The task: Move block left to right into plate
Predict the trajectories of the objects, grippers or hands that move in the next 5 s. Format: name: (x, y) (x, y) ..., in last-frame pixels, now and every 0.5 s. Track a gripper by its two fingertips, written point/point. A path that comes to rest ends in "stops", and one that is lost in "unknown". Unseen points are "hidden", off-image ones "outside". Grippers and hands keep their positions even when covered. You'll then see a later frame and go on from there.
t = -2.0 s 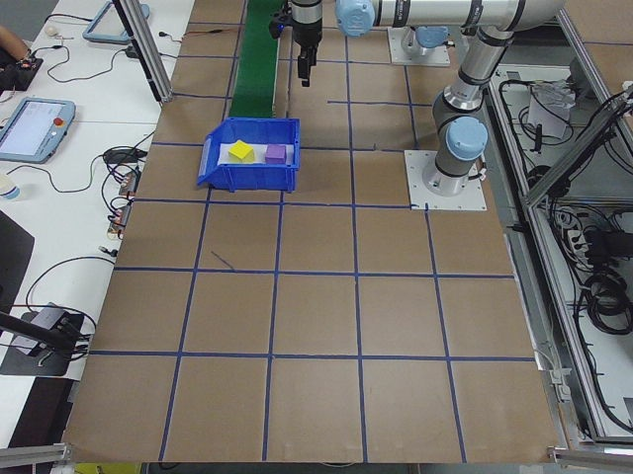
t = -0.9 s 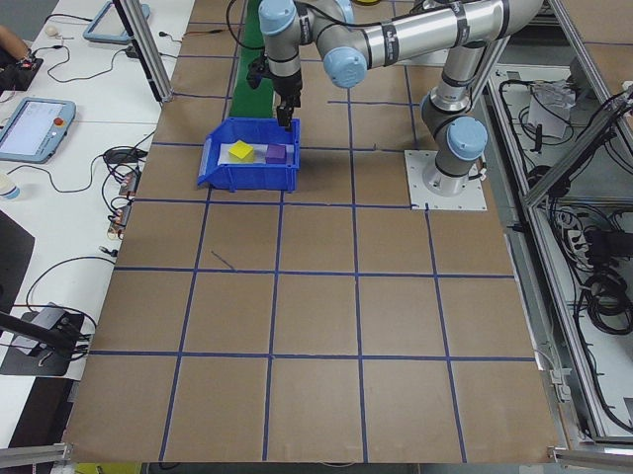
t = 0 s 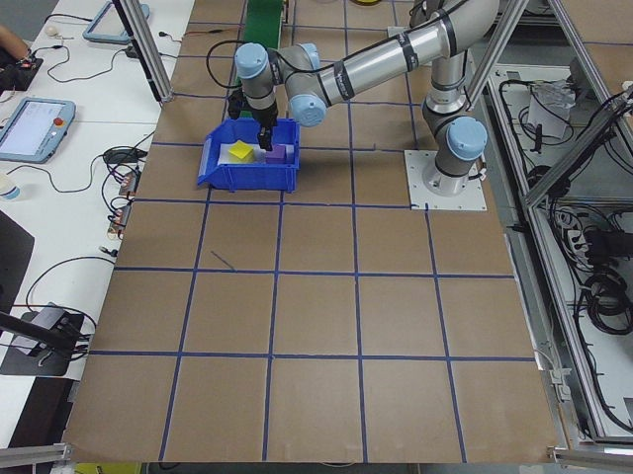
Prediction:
purple block: (276, 155) (270, 149) (265, 143) (259, 136) (247, 114) (237, 95) (242, 97) (247, 100) (250, 100) (252, 94) (253, 88)
right gripper: (268, 151)/(264, 144) (267, 151)/(264, 143) (267, 150)/(263, 142) (265, 147)/(262, 138) (253, 125)/(252, 116) (243, 106)/(243, 97) (244, 107)/(245, 98) (245, 109)/(246, 99) (244, 115)/(246, 105) (237, 138)/(239, 129) (237, 151)/(237, 142)

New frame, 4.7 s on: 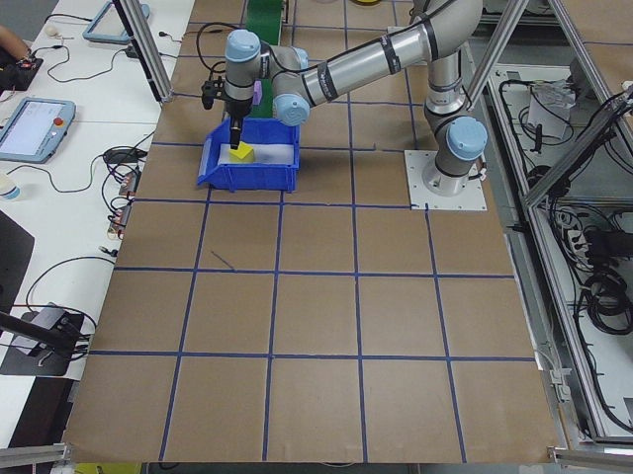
purple block: (252, 91) (253, 84) (254, 78) (254, 72) (255, 67) (256, 62) (257, 56) hidden hidden hidden hidden
yellow block: (241, 153) (241, 153) (241, 153) (241, 153) (239, 149) (238, 135) (238, 103) (242, 98) (248, 105) (244, 108) (242, 106)
right gripper: (234, 149)/(236, 140) (239, 154)/(237, 144) (243, 158)/(237, 148) (246, 161)/(237, 152) (244, 157)/(235, 148) (242, 141)/(234, 132) (240, 108)/(234, 100) (243, 103)/(238, 94) (248, 111)/(243, 101) stops

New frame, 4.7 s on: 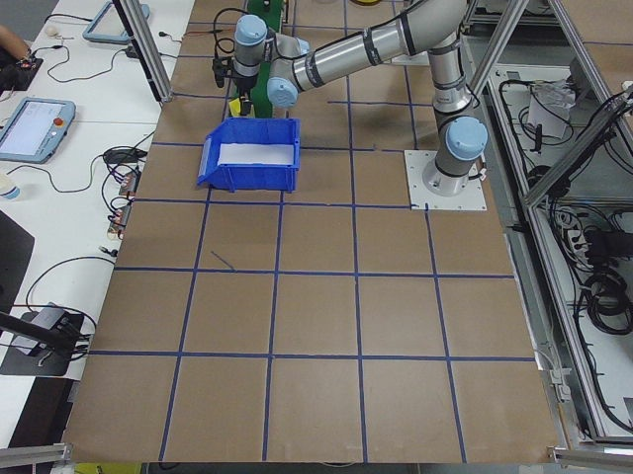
yellow block: (241, 109) (243, 103) (244, 97) (245, 91) (246, 85) (247, 79) (248, 73) (249, 68) (250, 63) (250, 58) (251, 53)
right gripper: (245, 116)/(241, 105) (251, 107)/(249, 97) (257, 98)/(256, 89) (271, 92)/(270, 83) (287, 86)/(287, 77) (297, 83)/(297, 75) (299, 85)/(299, 77) stops
left gripper: (266, 11)/(266, 4) outside outside outside outside (259, 22)/(260, 14) outside outside outside outside outside

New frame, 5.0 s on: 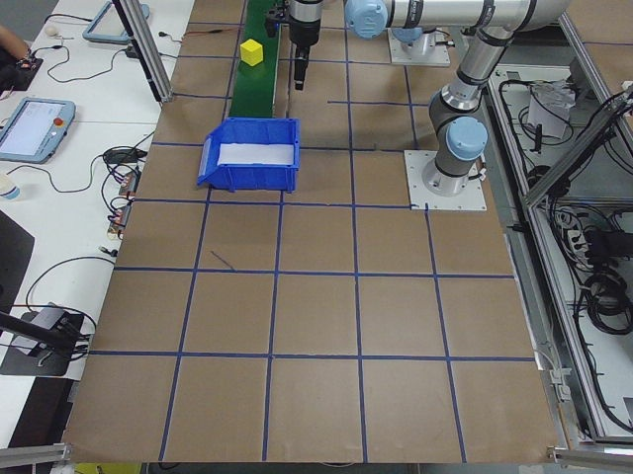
yellow block: (251, 52) (252, 48) (253, 43) (253, 38) (254, 33) (255, 28) (256, 24) (257, 19) (263, 5) hidden hidden
left gripper: outside outside outside (251, 7)/(257, 2) (251, 14)/(259, 8) (250, 21)/(260, 15) (251, 24)/(261, 17) (253, 25)/(262, 17) (262, 13)/(267, 4) outside outside

